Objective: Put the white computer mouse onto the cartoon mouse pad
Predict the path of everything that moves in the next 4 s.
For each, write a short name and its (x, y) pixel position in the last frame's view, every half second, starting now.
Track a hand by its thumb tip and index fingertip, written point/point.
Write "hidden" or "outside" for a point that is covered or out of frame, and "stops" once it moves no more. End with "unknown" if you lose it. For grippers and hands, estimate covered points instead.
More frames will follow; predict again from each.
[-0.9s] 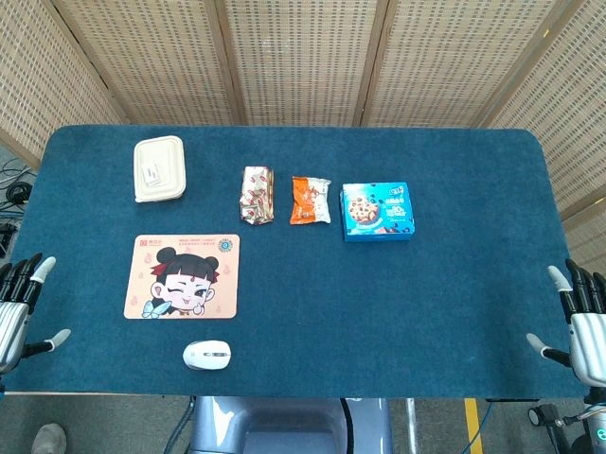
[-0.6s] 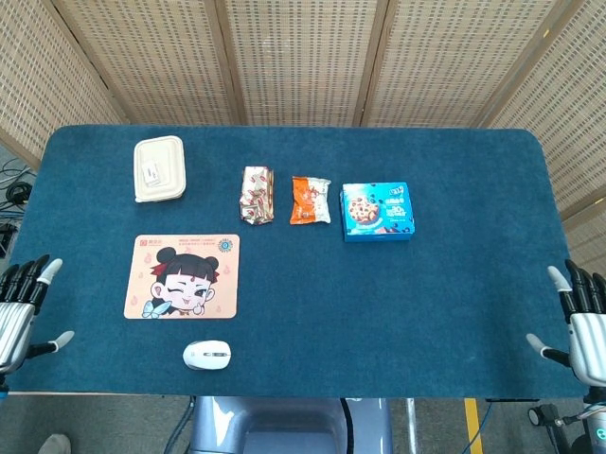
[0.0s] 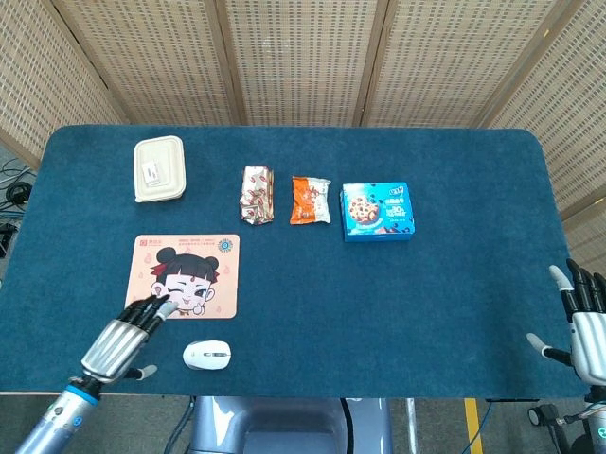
white computer mouse: (206, 355) (206, 355) (206, 355) (206, 354) (192, 321) (163, 284) (166, 271) (176, 273) (180, 278)
left robot hand: (154, 368)/(175, 305) (190, 372)/(219, 312) (203, 376)/(231, 326) (205, 373)/(223, 332) (196, 340)/(203, 301) (173, 298)/(167, 264) (178, 281)/(167, 253) (188, 281)/(173, 256) (195, 281)/(168, 237)
right robot hand: (529, 336)/(553, 268) (537, 333)/(564, 265) (537, 333)/(564, 265) (538, 332)/(566, 264) (536, 333)/(563, 265) stops

